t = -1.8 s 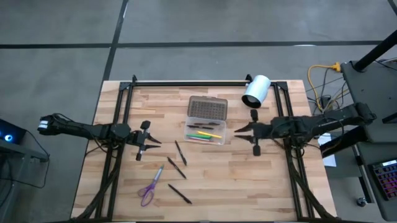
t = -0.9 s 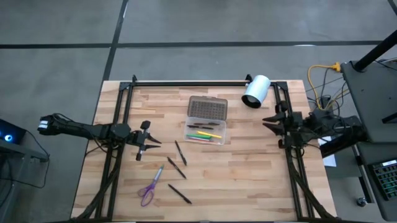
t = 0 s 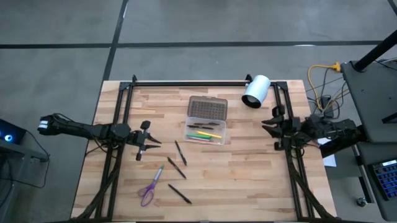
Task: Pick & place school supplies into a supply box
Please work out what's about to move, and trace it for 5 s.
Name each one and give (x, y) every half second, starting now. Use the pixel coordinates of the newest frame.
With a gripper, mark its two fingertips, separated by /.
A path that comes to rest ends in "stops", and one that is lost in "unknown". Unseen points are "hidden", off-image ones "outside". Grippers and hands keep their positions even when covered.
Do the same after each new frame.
robot's left gripper: (161, 144)/(161, 146) (161, 144)/(161, 146) (161, 144)/(161, 146) (161, 144)/(161, 146) (161, 144)/(161, 146) (161, 144)/(161, 146) (162, 140)/(162, 143) (162, 140)/(162, 142) (173, 147)/(173, 150) (183, 154)/(182, 156) (179, 163)/(178, 165)
robot's right gripper: (262, 125)/(261, 122) (256, 129)/(256, 126) (254, 131)/(254, 129) (253, 133)/(253, 129) (250, 135)/(250, 132) stops

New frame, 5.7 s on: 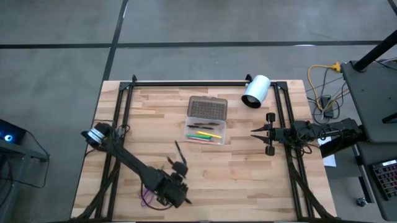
black pen: (180, 194) (180, 194) (180, 194) (180, 194) (181, 196) (183, 198) (195, 167) (204, 142) (205, 134) stops
robot's left gripper: (181, 183)/(180, 185) (179, 189)/(177, 191) (178, 191)/(177, 192) (178, 191)/(177, 193) (178, 191)/(178, 192) (184, 192)/(183, 192) (199, 164)/(199, 165) (202, 135)/(202, 135) (202, 131)/(201, 132) (203, 131)/(202, 132) (204, 137)/(203, 139)

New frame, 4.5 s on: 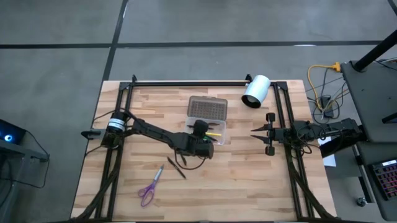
robot's left gripper: (203, 131)/(202, 132) (204, 137)/(203, 139) (198, 154)/(197, 156) (185, 164)/(184, 166) (179, 172)/(178, 174) (180, 170)/(178, 172) (181, 168)/(180, 170) (181, 169)/(180, 171) (181, 173)/(180, 175) (181, 174)/(180, 174) (185, 171)/(185, 171)

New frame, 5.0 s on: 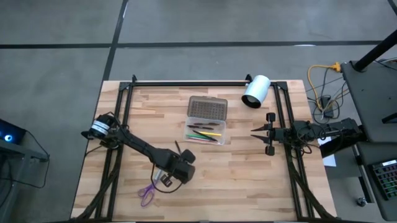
black pen: hidden hidden hidden (207, 131) (206, 126) (207, 126) (213, 142) (218, 157) (214, 167) (208, 174) (207, 176)
robot's left gripper: (185, 171)/(185, 171) (196, 165)/(196, 165) (211, 155)/(211, 155) (211, 132)/(211, 132) (211, 124)/(211, 125) (211, 124)/(211, 124) (211, 123)/(210, 124) (211, 123)/(210, 124) (211, 124)/(211, 125) (216, 138)/(216, 139) (218, 146)/(217, 148)

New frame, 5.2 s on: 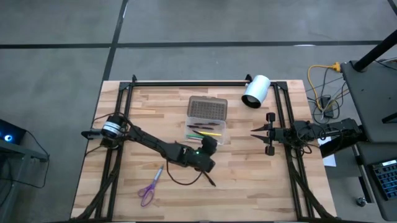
robot's left gripper: (216, 148)/(215, 150) (213, 156)/(211, 157) (208, 160)/(207, 161) (208, 168)/(206, 169) (206, 168)/(205, 169) (208, 171)/(207, 172) (208, 172)/(206, 173) (210, 172)/(208, 173) (210, 171)/(209, 172) stops

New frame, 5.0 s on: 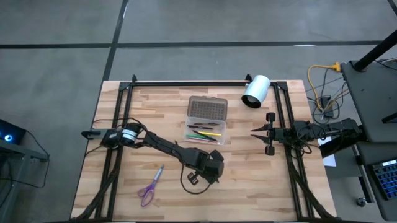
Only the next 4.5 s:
black pen: (210, 172) hidden hidden hidden hidden hidden (210, 162) (208, 165) (208, 167) (212, 153)
robot's left gripper: (210, 170)/(210, 170) (212, 159)/(212, 159) (212, 158)/(212, 158) (212, 164)/(211, 165) (213, 163)/(211, 164) (213, 160)/(211, 161) (212, 159)/(210, 161) (208, 164)/(208, 164) (209, 164)/(209, 164) (213, 150)/(213, 150)

